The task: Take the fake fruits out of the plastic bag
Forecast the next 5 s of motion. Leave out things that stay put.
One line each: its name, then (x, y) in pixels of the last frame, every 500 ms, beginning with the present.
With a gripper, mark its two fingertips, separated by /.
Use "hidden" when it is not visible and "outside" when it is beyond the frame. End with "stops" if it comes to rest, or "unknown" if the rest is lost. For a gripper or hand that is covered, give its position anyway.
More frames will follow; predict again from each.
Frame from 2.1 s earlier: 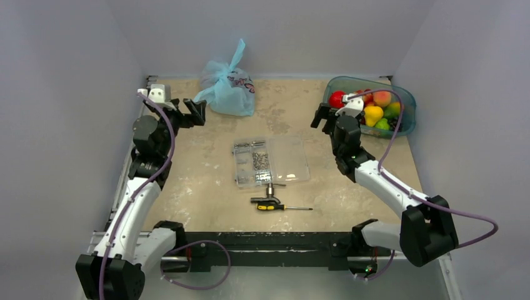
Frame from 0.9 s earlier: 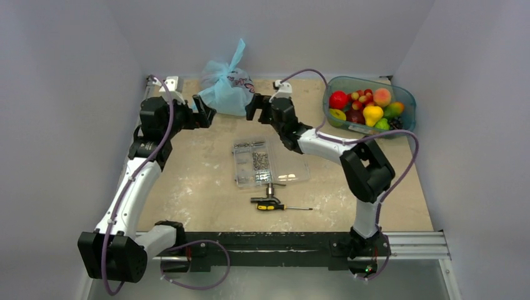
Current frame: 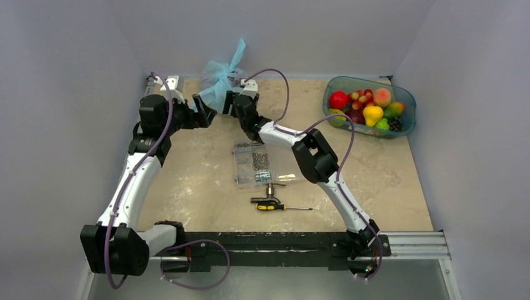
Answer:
light blue plastic bag: (226, 88) (230, 91) (246, 101) (256, 104) (257, 106) (257, 106) (256, 106) (255, 106) (259, 107) (264, 107) (264, 108)
green fake apple: hidden hidden (244, 113) (256, 115) (256, 115) (256, 115) (256, 115) (256, 116) (260, 119) (266, 117) (266, 118)
robot's left gripper: (195, 111)/(215, 111) (198, 116)/(217, 115) (206, 116)/(223, 115) (228, 105)/(242, 104) (243, 88)/(255, 89) (249, 96)/(255, 97) (254, 99)/(254, 99) (248, 97)/(248, 97) (230, 108)/(230, 108) (237, 87)/(251, 88) (254, 95)/(267, 98)
robot's right gripper: (226, 101)/(241, 102) (242, 106)/(242, 106) (280, 100)/(280, 100) (280, 97)/(291, 95) (273, 82)/(286, 78) (266, 84)/(277, 80) (256, 97)/(266, 91) (261, 94)/(262, 94) (276, 97)/(276, 97) stops

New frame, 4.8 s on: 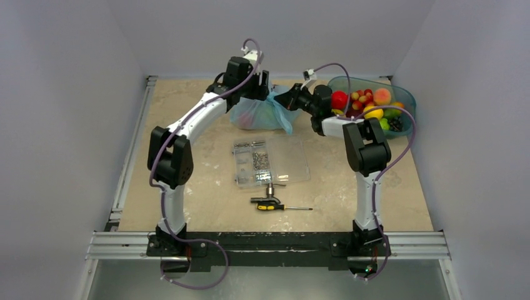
robot's left gripper: (253, 88)/(267, 91) (257, 95)/(264, 96) (253, 99)/(253, 99) (240, 100)/(240, 100) (240, 98)/(240, 98) (240, 99)/(240, 99) (240, 98)/(240, 98) (233, 98)/(233, 98) (227, 92)/(241, 93) (258, 84)/(277, 101) (271, 81)/(276, 85)
robot's right gripper: (274, 98)/(274, 98) (274, 99)/(274, 99) (279, 101)/(279, 101) (288, 99)/(288, 99) (269, 92)/(284, 85) (263, 107)/(275, 95) (269, 100)/(269, 99) (293, 92)/(293, 92) (288, 94)/(288, 94) stops

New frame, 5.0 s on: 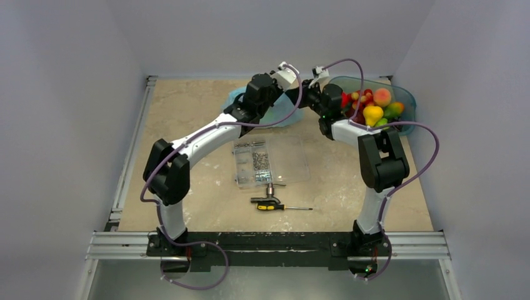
light blue plastic bag: (263, 107) (260, 109) (257, 111) (257, 110) (255, 93) (254, 84) (257, 103) (258, 98) stops
robot's left gripper: (271, 82)/(273, 83) (223, 87)/(223, 87) (236, 100)/(236, 100) (238, 102)/(238, 102) (230, 60)/(230, 60) (214, 51)/(214, 51) (220, 89)/(220, 89) (208, 97)/(226, 87) (222, 103)/(238, 86) (225, 101)/(235, 80) (231, 92)/(231, 92)
robot's right gripper: (286, 91)/(286, 91) (289, 90)/(290, 90) (265, 90)/(283, 87) (259, 68)/(269, 64) (267, 30)/(267, 30) (291, 18)/(291, 18) (287, 52)/(308, 51) (287, 56)/(311, 63) (273, 71)/(294, 79) (273, 70)/(294, 79) (281, 78)/(281, 79)

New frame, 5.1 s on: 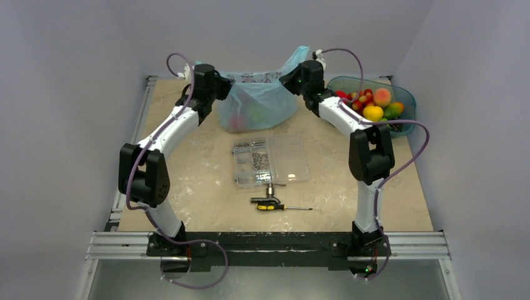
light blue plastic bag: (258, 98) (264, 69) (265, 108) (263, 113) (263, 114) (263, 115) (267, 112) (268, 112) stops
green fake apple: (258, 115) (265, 96) (264, 112) (266, 114) (266, 116) (266, 117) (265, 112) (266, 110) (265, 112) stops
robot's left gripper: (232, 80)/(232, 80) (233, 49)/(233, 49) (238, 127)/(238, 127) (246, 136)/(246, 136) (248, 142)/(248, 142) (244, 147)/(247, 145) (230, 134)/(247, 128) (228, 113)/(243, 110) (236, 125)/(236, 125) (244, 130)/(244, 130) (248, 133)/(248, 133)
robot's right gripper: (281, 78)/(281, 78) (289, 47)/(289, 47) (293, 108)/(294, 108) (287, 120)/(301, 122) (272, 119)/(277, 118) (274, 128)/(277, 128) (270, 113)/(277, 113) (263, 104)/(273, 104) (261, 108)/(272, 108) (259, 109)/(275, 110) (267, 106)/(284, 106)

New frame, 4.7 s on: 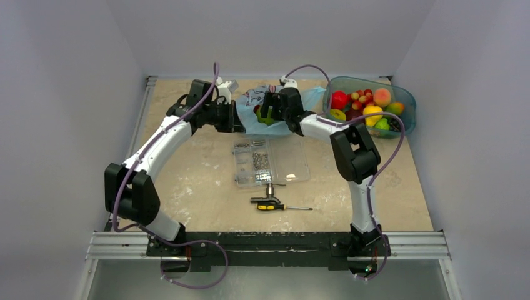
green fake apple: (266, 114) (267, 114) (270, 105) (271, 101) (271, 103) (272, 104) (272, 103) (271, 102) (271, 101) (272, 100) (280, 94)
red fake grapes: (262, 109) (265, 108) (267, 98) (269, 92) (273, 93) (274, 93) hidden hidden hidden hidden (270, 94)
robot's left gripper: (246, 131)/(246, 131) (249, 133)/(249, 133) (245, 132)/(245, 132) (243, 131)/(243, 131) (252, 134)/(252, 134) stops
robot's right gripper: (261, 109)/(278, 111) (268, 106)/(278, 106) (269, 102)/(273, 103) (289, 77)/(295, 78) (270, 100)/(281, 99) (272, 119)/(282, 119) (262, 96)/(277, 96) (261, 102)/(279, 101) (263, 100)/(275, 99) (266, 100)/(278, 100) (273, 99)/(286, 100)

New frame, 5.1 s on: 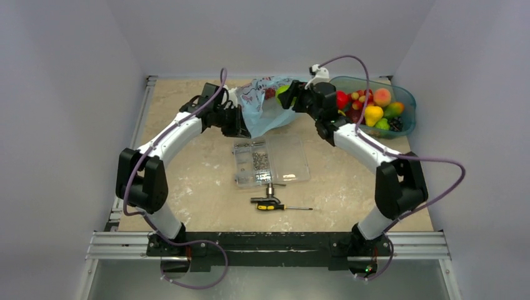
light blue plastic bag: (269, 104) (271, 104) (272, 104) (272, 104) (270, 104) (265, 101) (261, 100) (262, 101) (261, 104) (258, 109) (254, 112)
green fake apple: (284, 93) (342, 80) (355, 90) (350, 100) (344, 103) stops
red fake grapes: (270, 94) (270, 94) (270, 94) (270, 94) (269, 93) (265, 92) (257, 96) (253, 99) (251, 105) (246, 107) (246, 109)
robot's left gripper: (251, 136)/(251, 136) (251, 139)/(251, 139) (251, 139)/(251, 139) (251, 139)/(251, 139) (247, 136)/(247, 136) (240, 130)/(240, 130) (237, 128)/(237, 128) (237, 127)/(237, 127) (238, 134)/(238, 134) (233, 143)/(233, 143) (230, 145)/(230, 145)
robot's right gripper: (281, 95)/(294, 96) (338, 79)/(352, 85) (362, 86)/(375, 94) (345, 101)/(358, 108) (342, 98)/(360, 107) (319, 96)/(335, 100) (260, 102)/(270, 101) (249, 95)/(258, 96) (238, 104)/(253, 106) (231, 104)/(246, 106) (225, 110)/(242, 113)

